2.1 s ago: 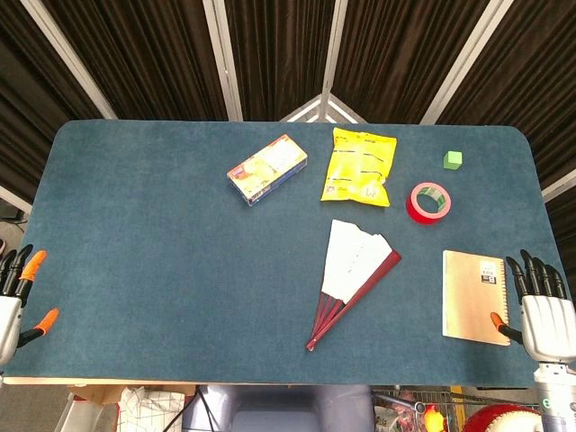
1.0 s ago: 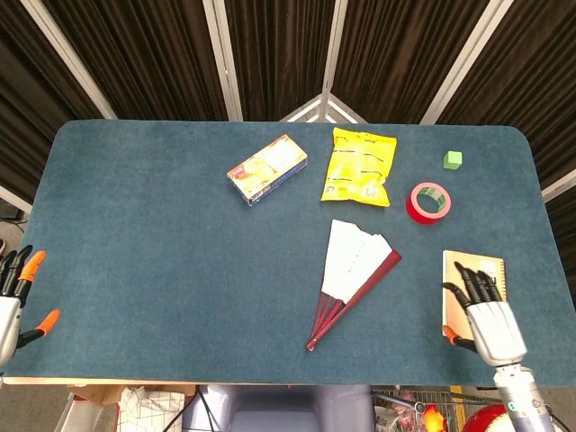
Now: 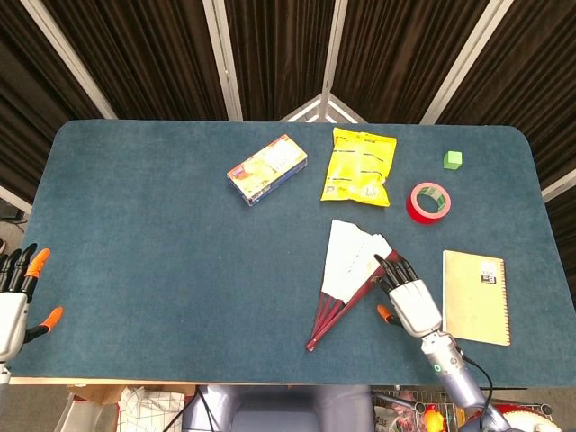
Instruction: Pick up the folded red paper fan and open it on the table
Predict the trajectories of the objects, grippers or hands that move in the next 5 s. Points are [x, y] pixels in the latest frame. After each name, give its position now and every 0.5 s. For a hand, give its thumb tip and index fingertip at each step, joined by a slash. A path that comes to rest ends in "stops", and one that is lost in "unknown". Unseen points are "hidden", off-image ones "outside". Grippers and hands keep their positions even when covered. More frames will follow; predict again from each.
red and white paper fan: [351, 272] [351, 272] [351, 272] [351, 272] [350, 273] [348, 272] [347, 270] [347, 269] [351, 264] [357, 257] [349, 253]
right robot hand: [379, 307]/[373, 279] [375, 304]/[369, 281] [366, 303]/[361, 283] [362, 300]/[358, 284] [359, 299]/[356, 285] [355, 297]/[353, 283] [354, 295]/[351, 281] [353, 293]/[350, 280] [353, 287]/[351, 275] [354, 278]/[353, 266] [347, 260]/[344, 248]

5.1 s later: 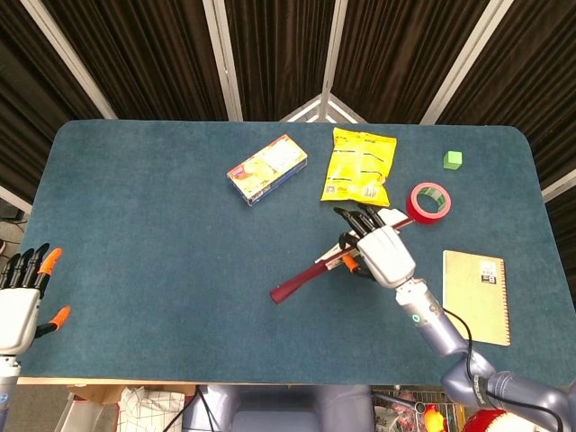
red and white paper fan: [347, 252] [314, 219] [260, 213] [209, 222] [195, 229] [202, 230] [208, 230] [226, 219] [234, 208] [238, 206] [243, 208]
left robot hand: [68, 307]/[59, 249] [102, 303]/[102, 247] [139, 292]/[139, 239] [171, 286]/[166, 235] [187, 281]/[178, 236] [194, 272]/[184, 237] [203, 260]/[194, 240] [192, 254]/[189, 240] [177, 251]/[175, 237] [167, 253]/[165, 241] [163, 254]/[161, 244]
right robot hand: [345, 257]/[342, 244] [324, 211]/[323, 198] [269, 203]/[266, 190] [219, 213]/[213, 197] [206, 218]/[200, 203] [213, 218]/[207, 204] [217, 219]/[212, 204] [235, 209]/[232, 196] [260, 201]/[258, 188] [283, 197]/[280, 184] [303, 192]/[301, 179]

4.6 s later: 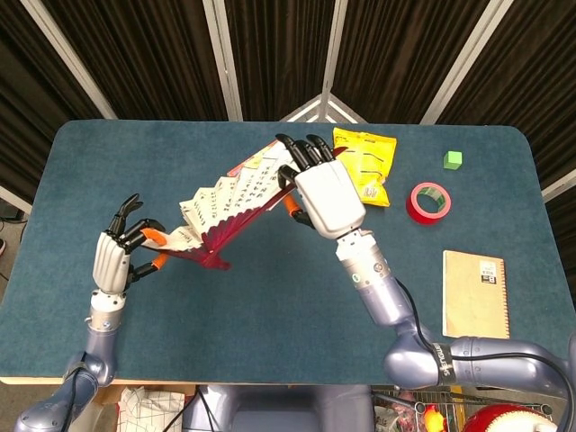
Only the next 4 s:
red and white paper fan: [238, 207] [245, 208] [256, 207] [264, 205] [256, 210] [237, 224] [241, 220] [238, 222] [238, 224]
left robot hand: [167, 255]/[165, 243] [162, 253]/[160, 244] [168, 250]/[168, 241] [173, 248]/[173, 239] [174, 250]/[175, 240] [174, 251]/[178, 240] [163, 249]/[180, 203] [147, 250]/[166, 202] [94, 251]/[108, 210]
right robot hand: [286, 197]/[283, 184] [307, 191]/[305, 178] [329, 186]/[327, 176] [344, 186]/[343, 177] [351, 198]/[346, 170] [359, 210]/[348, 161] [378, 208]/[369, 158] [377, 211]/[368, 164] [379, 214]/[371, 167]

